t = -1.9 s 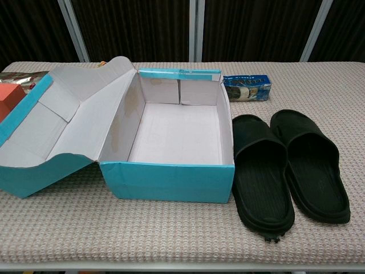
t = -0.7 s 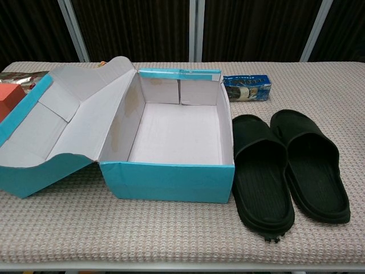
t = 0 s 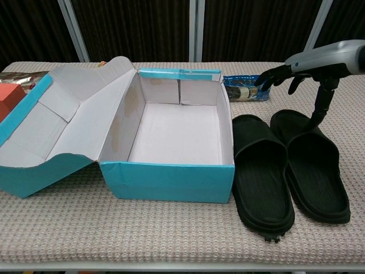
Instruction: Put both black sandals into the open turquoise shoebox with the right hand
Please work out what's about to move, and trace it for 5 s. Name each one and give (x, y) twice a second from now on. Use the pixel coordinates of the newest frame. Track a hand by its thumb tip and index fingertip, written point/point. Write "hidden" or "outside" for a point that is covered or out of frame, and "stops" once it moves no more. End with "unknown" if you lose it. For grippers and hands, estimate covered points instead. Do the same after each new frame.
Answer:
black sandal with ragged heel: (262, 175) (262, 175) (262, 175) (263, 176) (265, 177) (268, 176) (271, 157) (292, 105) (253, 60) (182, 61) (143, 67)
five-fingered robot hand: (304, 130)/(255, 85) (295, 140)/(242, 103) (285, 148)/(236, 111) (279, 150)/(236, 114) (278, 150)/(241, 121) (280, 148)/(244, 121) (283, 129)/(249, 102) (307, 67)/(276, 48) (272, 25)/(247, 0) (208, 36)/(189, 7) (170, 49)/(160, 20)

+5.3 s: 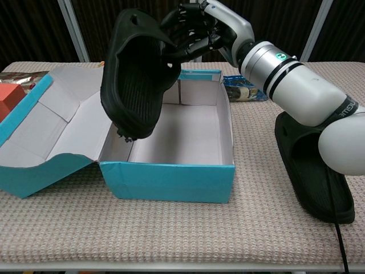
black sandal with ragged heel: (137, 73) (133, 91) (132, 101) (139, 109) (148, 120) (148, 123) stops
five-fingered robot hand: (162, 58)/(158, 30) (157, 76)/(152, 50) (156, 88)/(151, 63) (161, 100)/(157, 76) (166, 110)/(162, 87) (167, 112)/(159, 83) (164, 111)/(155, 59) (179, 86)/(169, 31) (251, 63)/(239, 16) (328, 111)/(285, 75) (336, 130)/(288, 98)

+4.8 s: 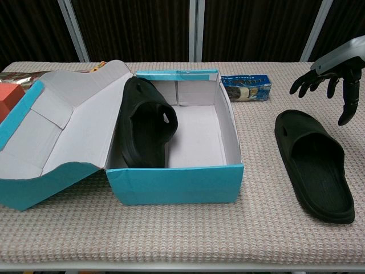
black sandal: (316, 166) (316, 166) (316, 166) (316, 166) (318, 167) (315, 157) (313, 110) (262, 71) (215, 84) (200, 104) (200, 116)
five-fingered robot hand: (339, 124)/(290, 93) (332, 137)/(285, 105) (329, 140)/(284, 108) (326, 140)/(283, 113) (325, 138)/(287, 115) (324, 130)/(289, 104) (329, 83)/(298, 50) (285, 45)/(261, 6) (236, 63)/(213, 17) (220, 82)/(198, 42) (216, 96)/(195, 59)

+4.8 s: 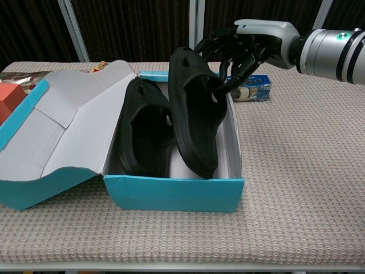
black sandal with ragged heel: (145, 130) (147, 128) (151, 129) (154, 130) stops
black sandal: (197, 112) (204, 123) (205, 129) (207, 130) (208, 129) (208, 129) (208, 130) stops
five-fingered robot hand: (214, 92)/(193, 54) (218, 102)/(197, 67) (219, 112)/(198, 79) (223, 114)/(199, 78) (228, 109)/(200, 65) (225, 88)/(197, 37) (203, 96)/(177, 46) (188, 107)/(163, 57) (164, 95)/(142, 41) (142, 112)/(122, 62) (143, 91)/(122, 38)

